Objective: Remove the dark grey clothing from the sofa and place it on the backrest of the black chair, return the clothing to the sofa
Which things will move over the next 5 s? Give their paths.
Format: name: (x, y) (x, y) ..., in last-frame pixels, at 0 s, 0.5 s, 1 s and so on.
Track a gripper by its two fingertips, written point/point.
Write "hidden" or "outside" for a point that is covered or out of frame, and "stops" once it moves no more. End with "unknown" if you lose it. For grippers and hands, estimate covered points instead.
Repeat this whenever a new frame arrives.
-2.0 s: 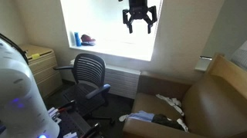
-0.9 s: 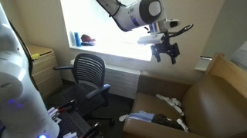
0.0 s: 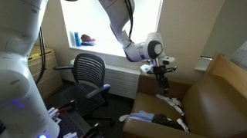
gripper: (166, 93)/(161, 87) (162, 95)/(160, 89) (161, 110)/(164, 104) (162, 115)/(166, 108) (161, 120)/(167, 113) (161, 124)/(168, 119) (161, 129)/(167, 126) (166, 126)/(168, 125) (180, 103)/(180, 103) (174, 107)/(177, 105) (161, 123)/(167, 120)

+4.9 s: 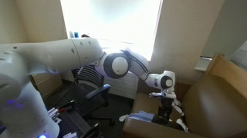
gripper: (162, 121)/(168, 119) (162, 123)/(169, 120) (163, 126)/(172, 123) (161, 131)/(169, 128) (162, 133)/(167, 131) (177, 117)/(178, 117) (182, 109)/(184, 108) (165, 118)/(171, 115) (159, 122)/(166, 118) (160, 124)/(166, 120) (157, 129)/(162, 126)

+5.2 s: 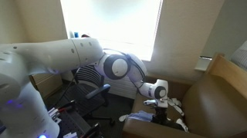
gripper: (157, 129)/(161, 127) (165, 120)/(165, 120) (182, 101)/(183, 100) (168, 111)/(172, 108) (160, 117)/(166, 113) (158, 121)/(164, 117) (159, 128)/(166, 124) (160, 130)/(169, 127) (159, 135)/(169, 131) (158, 136)/(165, 134) (169, 130)/(170, 130)

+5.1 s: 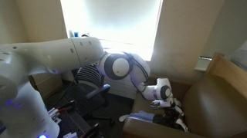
dark grey clothing: (167, 122) (175, 118) (180, 107) (182, 91) (179, 72) (167, 74) (153, 78) (131, 70) (122, 69) (119, 60) (94, 54)
gripper: (173, 126)/(173, 126) (184, 111)/(184, 111) (193, 86)/(193, 86) (196, 61)/(197, 60) (195, 38)/(195, 37) (188, 47)/(188, 46) (157, 51)/(158, 51) (137, 42)/(137, 41) (129, 39)/(129, 38) (116, 28)/(116, 28) (90, 16)/(90, 15)

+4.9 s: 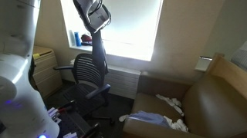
dark grey clothing: (99, 54) (80, 54) (83, 55) (88, 55) (86, 65) (85, 73) stops
gripper: (97, 19)/(96, 18) (75, 22)/(74, 22) (83, 22)/(82, 22) (93, 29)/(92, 28) (96, 36)/(95, 32) (96, 36)/(95, 32) (96, 36)/(94, 33) (88, 64)/(86, 56) (77, 74)/(72, 67) (85, 68)/(79, 61) (87, 67)/(81, 61)

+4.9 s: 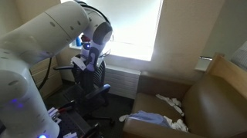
dark grey clothing: (85, 74) (85, 74) (85, 74) (85, 74) (83, 73) (78, 68) (72, 64) (76, 46) hidden hidden (164, 31)
gripper: (87, 67)/(80, 61) (87, 69)/(81, 63) (87, 69)/(81, 64) (92, 72)/(85, 67) (90, 72)/(86, 70) (88, 71)/(88, 70) (73, 53)/(73, 53) (80, 18)/(80, 18) outside outside outside

